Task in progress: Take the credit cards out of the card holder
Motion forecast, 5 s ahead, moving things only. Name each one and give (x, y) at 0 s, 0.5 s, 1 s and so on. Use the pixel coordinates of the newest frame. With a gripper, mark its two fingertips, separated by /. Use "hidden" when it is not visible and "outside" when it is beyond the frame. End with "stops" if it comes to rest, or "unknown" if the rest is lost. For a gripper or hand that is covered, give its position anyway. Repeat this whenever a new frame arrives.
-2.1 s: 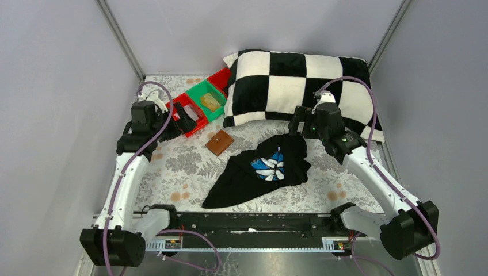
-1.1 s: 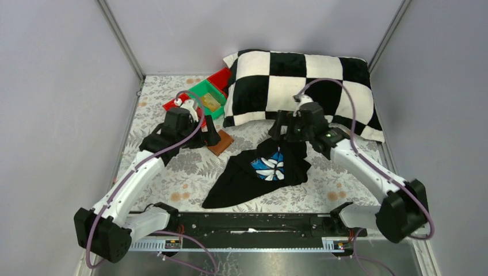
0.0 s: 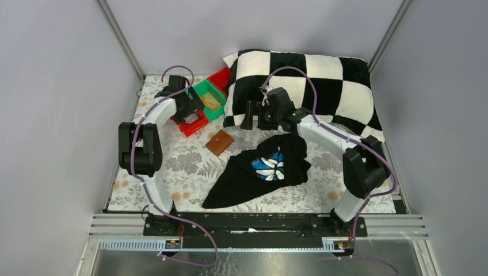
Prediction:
red and green three-bin tray: (207, 100) (198, 105) (190, 111) (190, 111) (189, 112) (185, 115) (181, 118) (178, 120) stops
black cloth with blue flower print: (262, 171) (262, 171) (262, 171) (262, 171) (262, 171) (262, 171) (262, 171) (262, 171) (269, 172) (305, 178) (322, 181)
robot's left gripper: (185, 120)/(201, 109) (169, 126)/(184, 113) (157, 142)/(173, 128) (162, 143)/(178, 130) (162, 132)/(177, 119) (152, 145)/(166, 130) (153, 137)/(169, 122) (195, 144)/(215, 138) (192, 137)/(211, 130) (203, 139)/(221, 133) (209, 139)/(227, 135)
robot's right gripper: (241, 127)/(258, 126) (242, 126)/(259, 126) (235, 113)/(252, 113) (225, 108)/(241, 108) (228, 104)/(243, 106) (231, 96)/(245, 100) (234, 95)/(247, 99) (254, 124)/(268, 127) (235, 156)/(250, 157) (287, 157)/(306, 165) (279, 143)/(297, 150)

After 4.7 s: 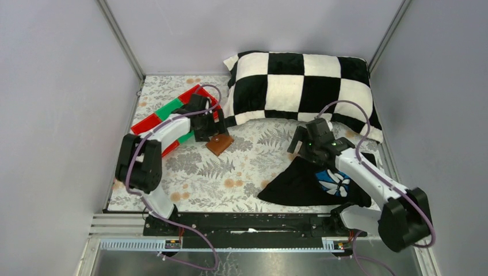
brown card holder: (220, 143) (220, 143) (229, 147) (232, 148) (231, 147) (230, 146) (232, 146) (239, 150) (242, 154) (236, 157) (235, 157)
robot's left gripper: (210, 140)/(228, 134) (208, 138)/(226, 135) (221, 154)/(239, 152) (218, 147)/(234, 145) (223, 147)/(232, 146) (225, 144)/(228, 143) (227, 142)/(227, 142) (237, 138)/(237, 138) (242, 142)/(242, 142) (211, 158)/(211, 158) (210, 157)/(210, 157)
robot's right gripper: (289, 151)/(308, 158) (277, 144)/(294, 151) (273, 145)/(290, 151) (263, 148)/(280, 153) (262, 146)/(278, 151) (261, 147)/(278, 152) (261, 147)/(277, 152) (256, 143)/(271, 148) (260, 142)/(276, 147) (258, 143)/(265, 145) (253, 149)/(255, 149)

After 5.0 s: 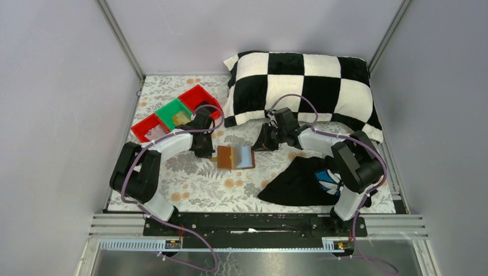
robot's left gripper: (210, 157)/(210, 157) (206, 150)/(219, 149) (229, 137)/(240, 135) (223, 157)/(226, 156) (226, 156)/(229, 155) (231, 153)/(236, 152) (218, 134)/(228, 131) (225, 140)/(236, 137) (239, 153)/(247, 150) (240, 156)/(246, 154) (240, 157)/(245, 155)
robot's right gripper: (252, 149)/(254, 150) (250, 155)/(252, 155) (248, 153)/(250, 154) (246, 154)/(248, 155) (245, 153)/(248, 155) (237, 146)/(240, 149) (231, 149)/(234, 151) (241, 147)/(246, 148) (254, 151)/(258, 153) stops

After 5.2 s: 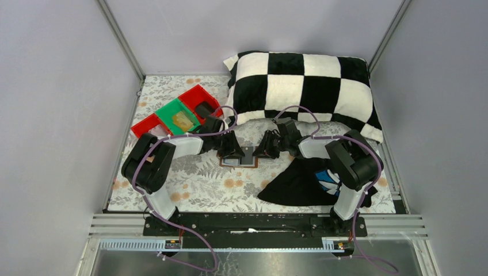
robot's left gripper: (240, 157)/(244, 155) (239, 157)/(244, 155) (240, 157)/(243, 155) (240, 157)/(243, 155) (241, 157)/(242, 156) (240, 155)/(240, 155) (238, 156)/(238, 156) stops
robot's right gripper: (253, 154)/(256, 155) (252, 151)/(255, 153) (250, 154)/(253, 155) (250, 153)/(252, 155) (250, 153)/(252, 155) (250, 153)/(253, 154) (250, 153)/(252, 155) (250, 153)/(252, 155) (248, 149)/(251, 151) (243, 152)/(246, 153) (243, 152)/(246, 154)

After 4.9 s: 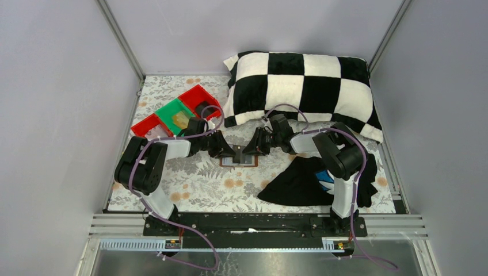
black credit card: (239, 154) (238, 153) (233, 145) (212, 121) (204, 107) (205, 107) (204, 109) hidden (204, 109) stops
robot's left gripper: (234, 155)/(236, 153) (236, 155)/(237, 154) (232, 147)/(232, 147) (211, 121)/(211, 121) (199, 99)/(199, 99) (202, 104)/(202, 103) (197, 101)/(202, 96) (222, 118)/(228, 115) (227, 151)/(232, 148) (226, 155)/(230, 154) (230, 154)/(233, 152)
robot's right gripper: (243, 152)/(246, 153) (243, 152)/(245, 154) (243, 152)/(245, 154) (243, 151)/(249, 154) (244, 146)/(254, 150) (246, 147)/(257, 150) (246, 146)/(258, 149) (246, 146)/(255, 148) (244, 152)/(248, 154) (239, 154)/(242, 155) (239, 153)/(242, 155)

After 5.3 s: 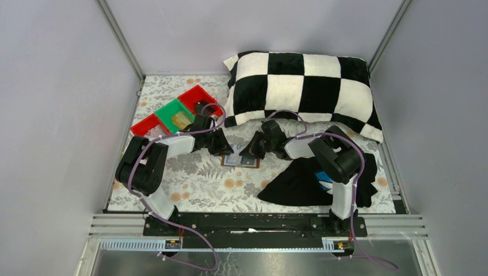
silver-white credit card: (235, 155) (237, 156) (239, 156) (241, 156) (247, 156) (248, 152) (244, 146) (241, 142) (229, 138) (194, 127) (171, 127)
robot's left gripper: (230, 154)/(233, 152) (231, 154)/(234, 153) (231, 154)/(234, 153) (231, 154)/(233, 153) (228, 154)/(231, 152) (223, 152)/(232, 148) (232, 156)/(240, 150) (238, 146)/(240, 143) (234, 140)/(234, 140) (191, 124)/(191, 124) (161, 129)/(161, 129)
robot's right gripper: (241, 154)/(241, 154) (243, 155)/(244, 156) (243, 155)/(245, 157) (246, 157)/(246, 157) (253, 156)/(253, 156) (254, 153)/(254, 153) (247, 144)/(247, 144) (246, 143)/(246, 143) (246, 144)/(249, 150) (248, 144)/(255, 148) (249, 146)/(257, 150)

